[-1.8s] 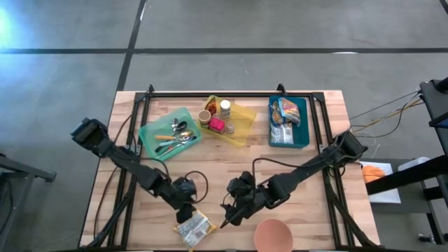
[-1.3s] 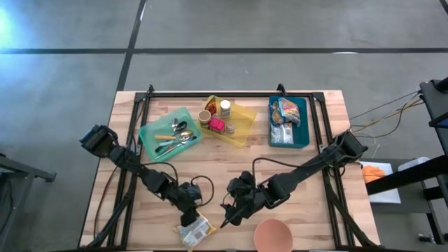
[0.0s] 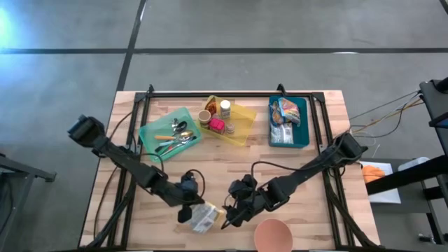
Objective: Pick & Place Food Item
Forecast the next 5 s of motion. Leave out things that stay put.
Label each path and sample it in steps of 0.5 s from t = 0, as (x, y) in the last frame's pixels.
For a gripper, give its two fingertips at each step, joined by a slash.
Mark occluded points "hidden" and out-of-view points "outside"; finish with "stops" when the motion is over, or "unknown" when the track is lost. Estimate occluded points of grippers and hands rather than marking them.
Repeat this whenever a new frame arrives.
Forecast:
yellow and white snack packet: (204, 216) (207, 211) (208, 209) (208, 208) (208, 206) (207, 205) (206, 203) (205, 200) (217, 186) (243, 154) hidden
robot's left gripper: (204, 204)/(204, 204) (207, 200)/(207, 200) (208, 200)/(208, 200) (209, 201)/(209, 201) (210, 201)/(210, 201) (210, 202)/(210, 202) (210, 201)/(210, 201) (212, 199)/(211, 205) (200, 182)/(197, 198) (190, 173)/(186, 188) (178, 162)/(173, 178)
robot's right gripper: (223, 206)/(231, 190) (218, 207)/(225, 191) (212, 210)/(218, 192) (209, 206)/(214, 189) (208, 207)/(213, 191) (210, 202)/(212, 195) (210, 200)/(211, 199) (211, 200)/(211, 199) (217, 189)/(217, 188) (238, 154)/(239, 154) (265, 126)/(266, 125)

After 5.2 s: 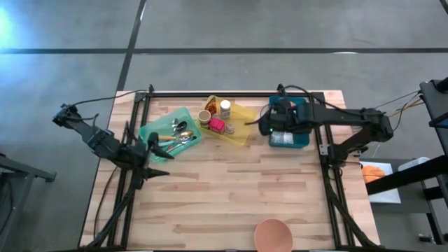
robot's left gripper: (175, 159)/(170, 174) (167, 155)/(162, 168) (167, 155)/(163, 169) (167, 156)/(163, 169) (167, 156)/(163, 169) (167, 156)/(163, 169) (167, 156)/(163, 169) (167, 156)/(163, 169) (167, 155)/(163, 169) (172, 157)/(168, 171) (175, 159)/(171, 174)
robot's right gripper: (275, 118)/(275, 118) (292, 107)/(292, 107) (298, 112)/(298, 112) (298, 119)/(298, 119) (294, 121)/(294, 121) (289, 122)/(298, 122) (286, 120)/(299, 118) (280, 119)/(291, 116) (276, 127)/(276, 126) (279, 161)/(280, 160) (277, 204)/(277, 203)

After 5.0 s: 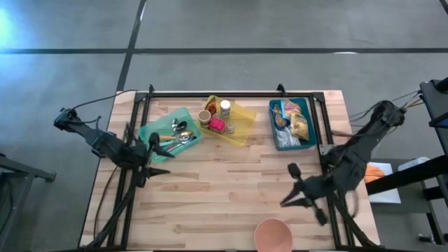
robot's left gripper: (175, 159)/(171, 174) (179, 147)/(176, 161) (174, 144)/(173, 156) (177, 147)/(176, 159) (179, 149)/(178, 161) stops
robot's right gripper: (277, 204)/(277, 203) (278, 188)/(277, 187) (288, 172)/(288, 171) (295, 180)/(295, 180) stops

